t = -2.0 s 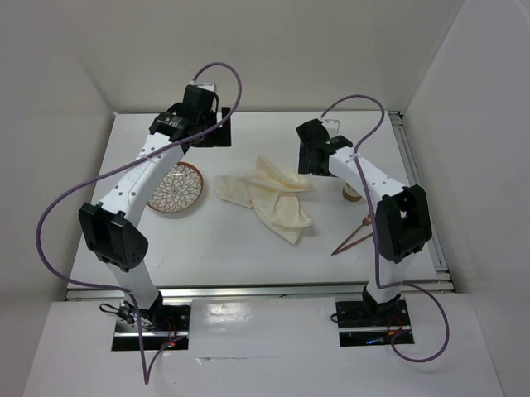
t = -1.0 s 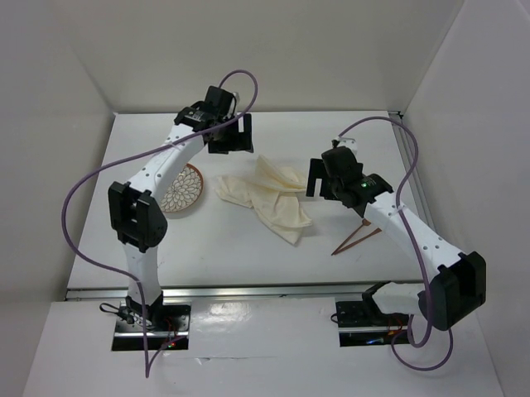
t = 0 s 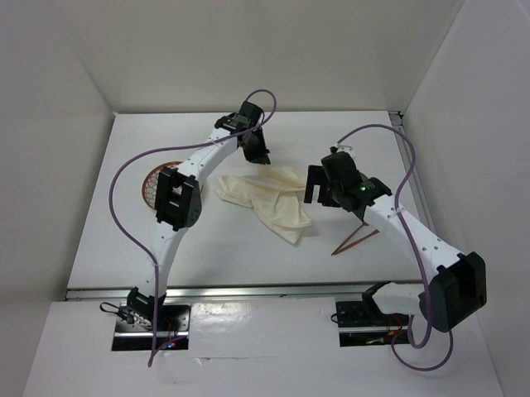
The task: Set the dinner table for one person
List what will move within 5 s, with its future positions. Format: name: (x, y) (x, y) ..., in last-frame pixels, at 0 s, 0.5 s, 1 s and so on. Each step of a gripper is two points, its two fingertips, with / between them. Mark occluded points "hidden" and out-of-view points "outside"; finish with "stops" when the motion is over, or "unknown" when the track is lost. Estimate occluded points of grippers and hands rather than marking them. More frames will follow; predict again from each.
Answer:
cream cloth placemat: (267, 197) (267, 197) (267, 197) (267, 197) (266, 197) (264, 196) (263, 191) (264, 171) (265, 138) (260, 123) (269, 187)
robot's left gripper: (268, 164)/(269, 163) (265, 156)/(265, 156) (262, 161)/(262, 161) (262, 161)/(262, 161) (261, 161)/(261, 161) (260, 161)/(260, 161) (258, 157)/(258, 157) (226, 134)/(226, 134) (211, 101)/(211, 101) (201, 93)/(201, 93) (176, 177)/(196, 164)
robot's right gripper: (307, 196)/(335, 199) (272, 202)/(290, 209) (259, 193)/(272, 208) (253, 190)/(260, 202) (255, 181)/(261, 194) (250, 175)/(259, 194) (252, 182)/(252, 182) (305, 147)/(305, 147) (331, 103)/(331, 103) (323, 102)/(323, 102) (325, 179)/(349, 179)

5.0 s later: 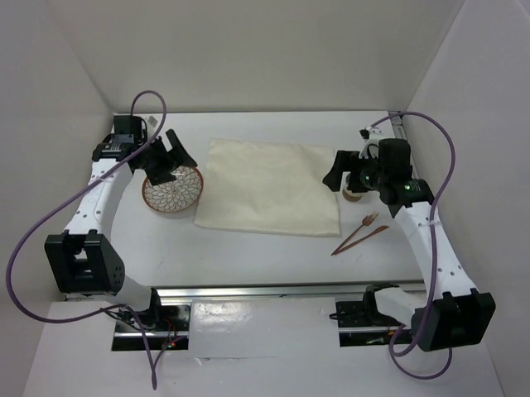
cream cloth placemat: (269, 188) (269, 188) (269, 188) (263, 190) (259, 191) (259, 192) (259, 194) (259, 195) stops
robot's left gripper: (176, 177)/(196, 164) (224, 166)/(224, 166) (220, 209)/(220, 209) (211, 218)/(211, 218) (204, 207)/(204, 207) (206, 199)/(206, 199) (209, 221)/(209, 221) (209, 230)/(209, 230) (181, 175)/(199, 169) (149, 204)/(163, 187) (155, 208)/(168, 191)
robot's right gripper: (325, 179)/(349, 179) (313, 188)/(313, 188) (307, 221)/(307, 221) (299, 225)/(299, 225) (300, 225)/(300, 225) (289, 214)/(291, 214) (292, 232)/(294, 232) (294, 234)/(296, 234) (274, 187)/(290, 189) (280, 204)/(304, 207) (283, 205)/(307, 207)

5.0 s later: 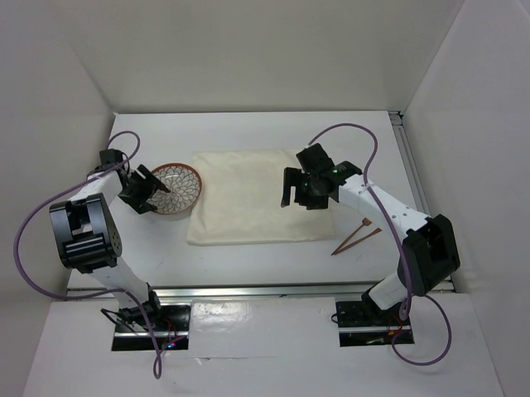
flower-patterned plate: (172, 189) (171, 190) (172, 188) (172, 169) (243, 165) (259, 183) (265, 191) stops
metal cup: hidden hidden hidden hidden (355, 186) (355, 186) (355, 186) (355, 186) (357, 178) (318, 154) (307, 152)
robot's left gripper: (155, 208)/(168, 191) (147, 216)/(160, 197) (155, 221)/(165, 204) (150, 195)/(150, 195) (223, 179)/(223, 179) (240, 195)/(240, 195) (240, 199)/(242, 198) (224, 193)/(241, 186) (214, 161)/(232, 155) (206, 165)/(226, 159) (197, 171)/(218, 166)
robot's right gripper: (283, 204)/(307, 207) (283, 205)/(307, 208) (282, 206)/(306, 209) (282, 205)/(307, 209) (310, 186)/(332, 195) (343, 177)/(364, 191) (357, 180)/(377, 195) (358, 182)/(374, 195) (368, 184)/(368, 184) (323, 140)/(323, 140) (318, 155)/(318, 155)

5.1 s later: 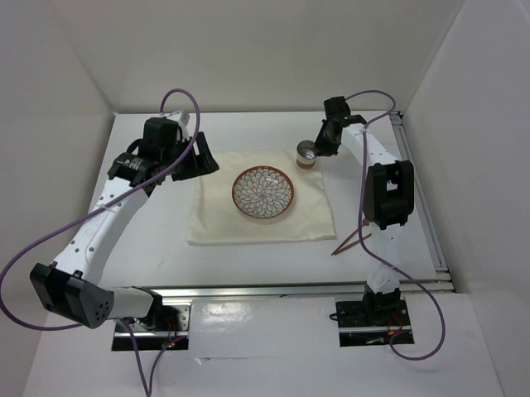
copper fork: (355, 232) (355, 232) (355, 232) (355, 232) (355, 231) (356, 213) (302, 188) (233, 189) (223, 196) stops
robot's left gripper: (197, 171)/(218, 166) (200, 173)/(221, 169) (253, 199)/(273, 204) (246, 191)/(267, 195) (239, 184)/(259, 187) (227, 176)/(247, 177) (206, 152)/(224, 149) (199, 157)/(218, 153) (199, 160)/(218, 157) (199, 160)/(217, 157) (195, 158)/(214, 155)
robot's right gripper: (315, 153)/(319, 154) (319, 140)/(335, 148) (348, 220)/(362, 232) (347, 227)/(359, 238) (345, 227)/(355, 235) (358, 215)/(358, 215) (269, 185)/(269, 185) (223, 187)/(223, 187) (221, 197)/(224, 198) (212, 185)/(220, 186) (327, 192)/(334, 197)

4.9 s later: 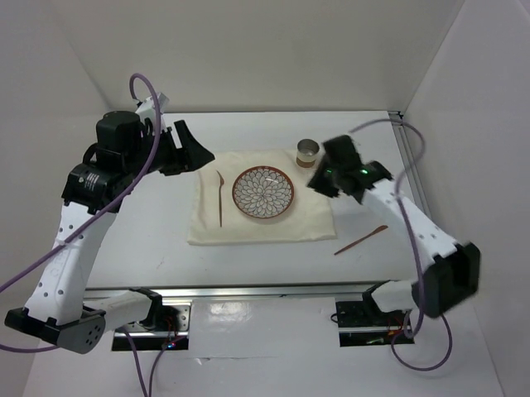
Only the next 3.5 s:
copper knife: (361, 240) (361, 240) (361, 239) (359, 231) (346, 209) (310, 200) (307, 202) (306, 203)
robot's left gripper: (195, 158)/(214, 155) (199, 161)/(218, 158) (201, 164)/(220, 161) stops
robot's right gripper: (307, 185)/(314, 189) (348, 233)/(357, 243) (349, 239)/(358, 248) (354, 238)/(354, 238) (346, 210)/(346, 210) (309, 207)/(309, 207) (305, 209)/(305, 209) (300, 196)/(324, 199)

